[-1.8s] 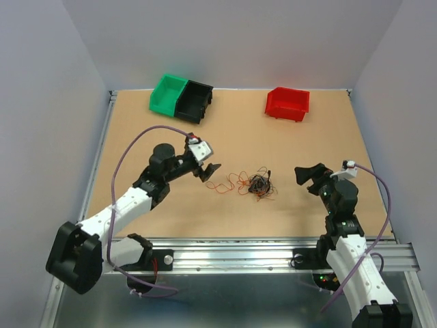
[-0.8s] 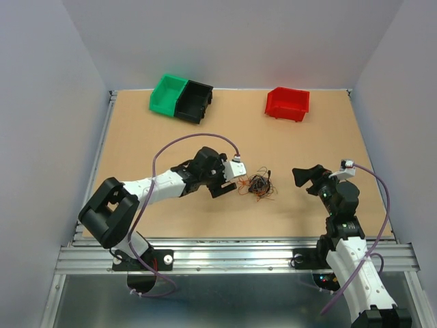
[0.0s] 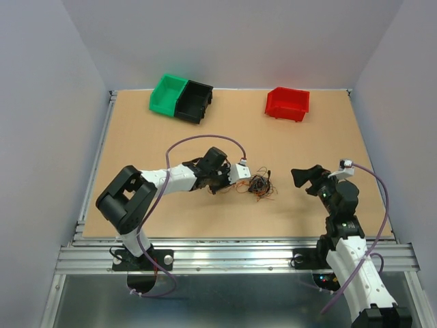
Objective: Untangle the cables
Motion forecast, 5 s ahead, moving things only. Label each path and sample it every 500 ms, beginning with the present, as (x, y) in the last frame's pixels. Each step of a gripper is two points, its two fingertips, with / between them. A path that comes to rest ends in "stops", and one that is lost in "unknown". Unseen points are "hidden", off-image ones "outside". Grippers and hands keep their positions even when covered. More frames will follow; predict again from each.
orange cable: (229, 184) (230, 176) (213, 156) (204, 147) (199, 137) (188, 105) (192, 106) stops
robot's left gripper: (226, 186)/(226, 186) (219, 160)/(219, 160) (200, 141)/(200, 141) (189, 131)/(189, 131) (193, 130)/(193, 130) (176, 83)/(176, 83) (183, 74)/(183, 74) (194, 110)/(194, 110) (183, 89)/(193, 93) (176, 89)/(187, 94) (179, 97)/(179, 97)
robot's right gripper: (291, 170)/(306, 175) (275, 178)/(289, 180) (269, 177)/(284, 177) (266, 177)/(281, 176) (255, 176)/(270, 172) (263, 168)/(279, 163) (265, 169)/(282, 166) (269, 168)/(286, 166) (267, 170)/(284, 169) (267, 170)/(284, 168) (265, 172)/(283, 172)

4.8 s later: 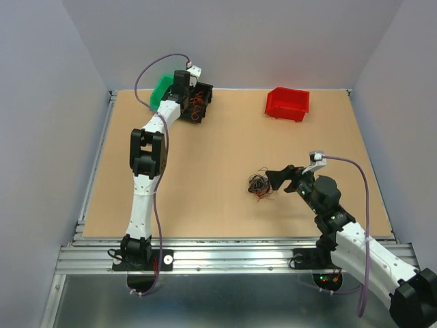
orange cable: (196, 107) (191, 112) (193, 123) (196, 126) stops
tangled cable bundle: (260, 184) (260, 184) (260, 184) (260, 184) (258, 184) (247, 183) (249, 179) (248, 179) (246, 177) (238, 173) (240, 168)
thin brown cable: (260, 182) (260, 182) (260, 182) (260, 182) (257, 182) (246, 181) (247, 176) (246, 176) (241, 171) (234, 164) (224, 148)
green bin: (168, 95) (162, 106) (164, 119) (166, 125) stops
black bin: (194, 101) (190, 109) (193, 119) (196, 122) stops
robot's left gripper: (179, 96)/(182, 97) (176, 105)/(176, 105) (173, 122)/(193, 123) (189, 121)/(211, 128) (225, 137)/(240, 155) (232, 148)/(243, 168) (232, 149)/(242, 169) (238, 158)/(242, 166) (235, 157)/(235, 157) (237, 151)/(237, 151) (215, 134)/(215, 134)
robot's right gripper: (266, 170)/(283, 169) (263, 177)/(281, 177) (264, 177)/(281, 177) (266, 179)/(274, 179) (265, 175)/(265, 175) (243, 179)/(249, 177) (252, 169)/(260, 167) (261, 166)/(269, 166) (257, 172)/(265, 171) (240, 176)/(252, 173) (248, 168)/(251, 167)

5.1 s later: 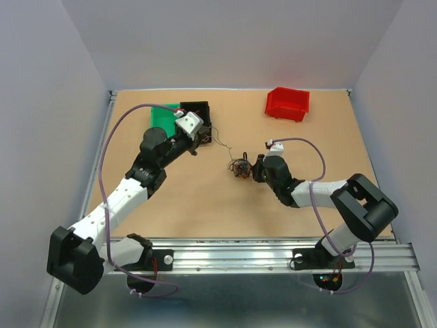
tangled cable bundle: (240, 167) (239, 169) (238, 170) hidden (225, 180) (220, 182) stops
thin brown cable: (222, 145) (219, 147) (216, 146) (215, 144) (219, 147) (223, 151) (226, 155) (232, 164) (237, 173) stops
robot's left gripper: (208, 128)/(208, 128) (197, 124)/(197, 124) (203, 129)/(203, 129) (197, 125)/(197, 125) (213, 138)/(213, 138) (224, 146)/(225, 149) (222, 144)/(226, 155) (225, 147)/(228, 161) (229, 152)/(231, 168) (233, 154)/(235, 177) (238, 162)/(239, 185)
robot's right gripper: (252, 167)/(255, 167) (252, 163)/(260, 163) (230, 168)/(242, 162) (218, 166)/(218, 166) (218, 153)/(218, 153) (221, 148)/(221, 148) (224, 151)/(224, 151) (228, 152)/(228, 152) (236, 151)/(236, 151) (229, 157)/(229, 157) (228, 156)/(228, 156)

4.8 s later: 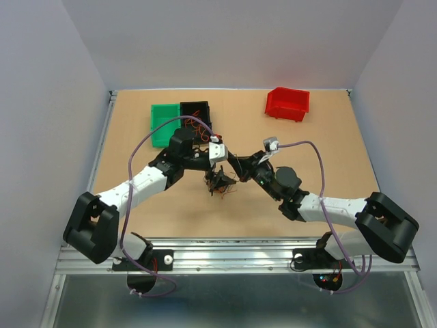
thin brown cable: (234, 174) (234, 171) (232, 165) (233, 155) (207, 132) (180, 115) (165, 114) (164, 124) stops
robot's left gripper: (236, 159)/(237, 182) (240, 160)/(241, 181) (237, 162)/(237, 162) (234, 159)/(234, 159) (203, 123)/(203, 123) (172, 111)/(172, 111) (163, 119)/(167, 119) (156, 120)/(169, 121) (198, 124)/(213, 137) (196, 130)/(210, 143) (195, 140)/(207, 153)
robot's right gripper: (228, 157)/(228, 157) (228, 155)/(228, 155) (227, 152)/(227, 152) (236, 153)/(241, 152) (254, 157)/(268, 157) (259, 160)/(273, 159) (262, 160)/(276, 160) (257, 162)/(273, 162) (230, 174)/(244, 170) (224, 170)/(233, 168) (220, 163)/(225, 163)

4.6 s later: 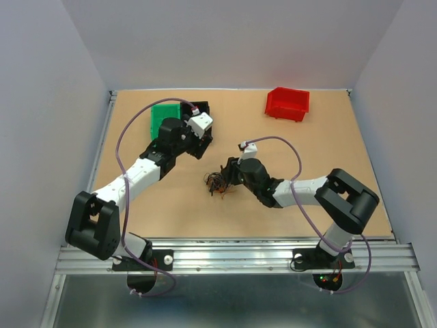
tangled cable bundle: (218, 182) (218, 182) (218, 182) (219, 182) (222, 179) (222, 179) (223, 179) (224, 180) (249, 178) (236, 185) (228, 188)
robot's left gripper: (194, 131)/(208, 144) (197, 142)/(209, 156) (204, 156)/(212, 170) (205, 162)/(212, 175) (207, 161)/(212, 176) (209, 163)/(214, 179) (210, 162)/(215, 177) (215, 171)/(215, 171) (213, 165)/(213, 165) (208, 151)/(213, 162) (214, 160)/(216, 173)
robot's right gripper: (222, 169)/(230, 168) (221, 163)/(224, 163) (218, 163)/(224, 163) (221, 163)/(221, 163) (223, 160)/(223, 160) (224, 160)/(224, 160) (224, 161)/(224, 161) (224, 161)/(224, 161) (250, 159)/(250, 159) (236, 166)/(236, 166) (222, 170)/(222, 170)

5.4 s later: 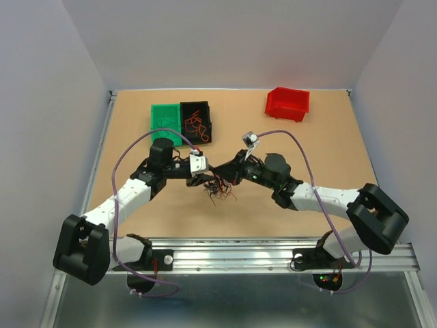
tangled cable bundle: (218, 187) (212, 179) (204, 172) (208, 161) (209, 142) (223, 163) stops
red bin: (287, 104) (287, 104) (287, 104) (287, 104) (287, 104) (287, 104) (287, 104) (287, 104) (284, 109) (280, 122) (270, 149)
robot's left gripper: (215, 170)/(216, 178) (212, 170)/(212, 170) (208, 164)/(208, 164) (210, 146)/(210, 146) (205, 118)/(205, 118) (215, 141)/(215, 141) (219, 143)/(219, 143) stops
robot's right gripper: (212, 171)/(212, 171) (208, 170)/(213, 165) (208, 178)/(212, 174) (210, 169)/(210, 169) (215, 166)/(221, 163) (258, 137)/(275, 143) (295, 107)/(309, 121) (299, 103)/(313, 116) (303, 107)/(307, 111) (301, 117)/(305, 120) (290, 153)/(298, 157)

